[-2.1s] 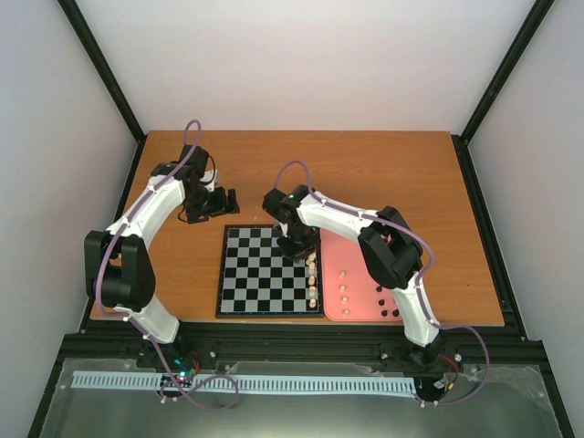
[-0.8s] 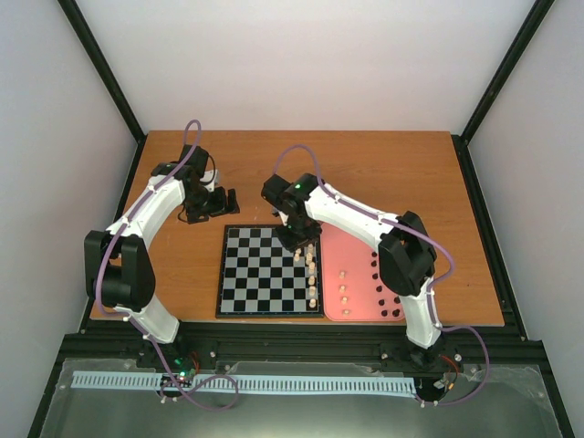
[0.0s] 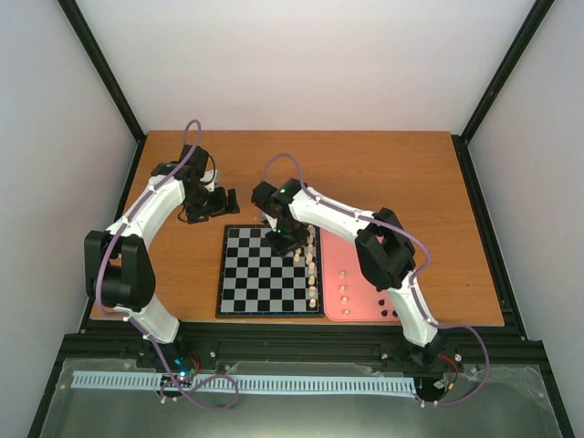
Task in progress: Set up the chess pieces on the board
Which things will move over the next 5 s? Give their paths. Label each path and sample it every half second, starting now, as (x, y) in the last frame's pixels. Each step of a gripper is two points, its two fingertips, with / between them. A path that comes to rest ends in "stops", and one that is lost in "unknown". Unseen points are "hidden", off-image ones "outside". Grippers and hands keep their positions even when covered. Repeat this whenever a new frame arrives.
robot's right gripper: (281, 257)/(291, 251) (283, 258)/(293, 251) (288, 264)/(297, 257) (285, 262)/(295, 256) (280, 249)/(292, 242) (330, 257)/(344, 253) (333, 274)/(346, 271) (335, 275)/(345, 272) (341, 276)/(345, 275) (334, 252)/(337, 251) (294, 258)/(296, 256)

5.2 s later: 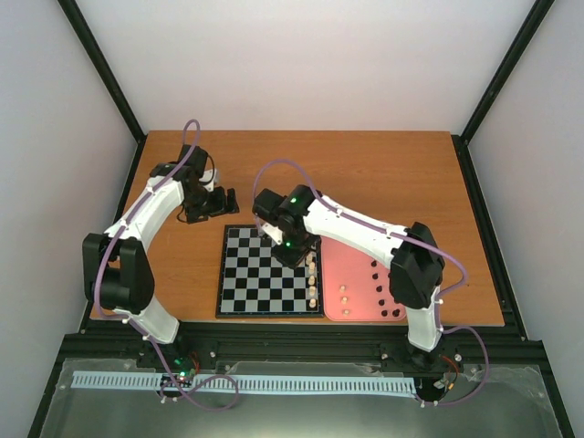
robot's right gripper: (291, 264)/(293, 262) (293, 271)/(295, 269) (296, 271)/(298, 269) (297, 273)/(299, 270) (297, 273)/(300, 269) (294, 272)/(299, 264) (295, 260)/(304, 249) (331, 289)/(342, 283) (333, 293)/(345, 288) (335, 290)/(345, 286) (338, 286)/(341, 284)

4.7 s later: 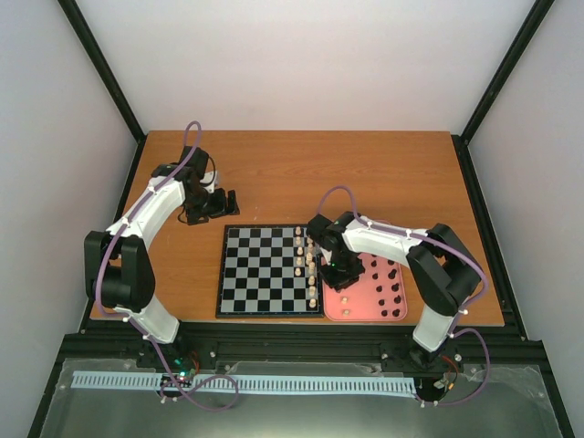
robot's right gripper: (337, 290)/(343, 287) (331, 269)/(335, 267) (298, 266)/(301, 264) (296, 278)/(299, 276) (294, 281)/(298, 278) (296, 282)/(299, 280) (296, 283)/(301, 279) (290, 280)/(301, 273) (317, 276)/(333, 268) (331, 299)/(348, 294) (339, 303)/(351, 300)

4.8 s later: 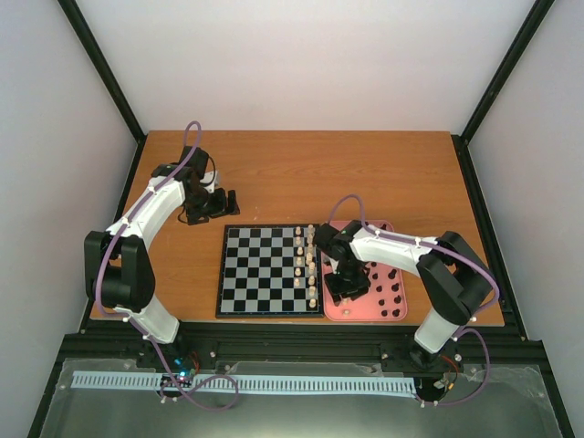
cream pawn: (344, 299) (345, 296) hidden hidden hidden hidden (298, 295) stops
robot's right gripper: (336, 304)/(351, 299) (344, 302)/(347, 301) (326, 259)/(329, 258) (296, 284)/(299, 282) (297, 291)/(300, 289) (297, 294)/(300, 292) (297, 296)/(301, 293) (296, 297)/(302, 293) (292, 285)/(303, 277) (336, 300)/(352, 294) (338, 320)/(354, 315)

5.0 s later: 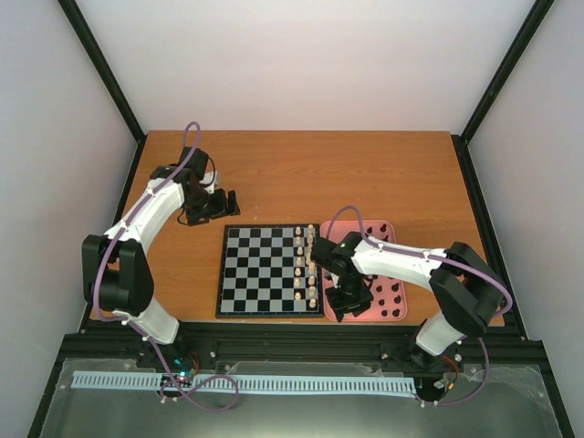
robot's right gripper: (338, 320)/(354, 315) (341, 314)/(352, 312) (346, 313)/(350, 312) (323, 269)/(327, 268) (296, 295)/(299, 293) (291, 303)/(294, 300) stops

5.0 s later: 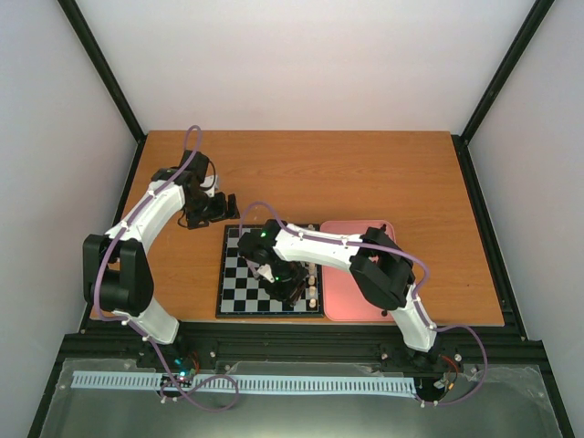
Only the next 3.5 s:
robot's right gripper: (293, 304)/(295, 301) (295, 302)/(297, 299) (295, 302)/(297, 299) (300, 305)/(303, 303) (300, 306)/(303, 303) (297, 309)/(303, 301) (292, 303)/(300, 293) (307, 274)/(329, 262)

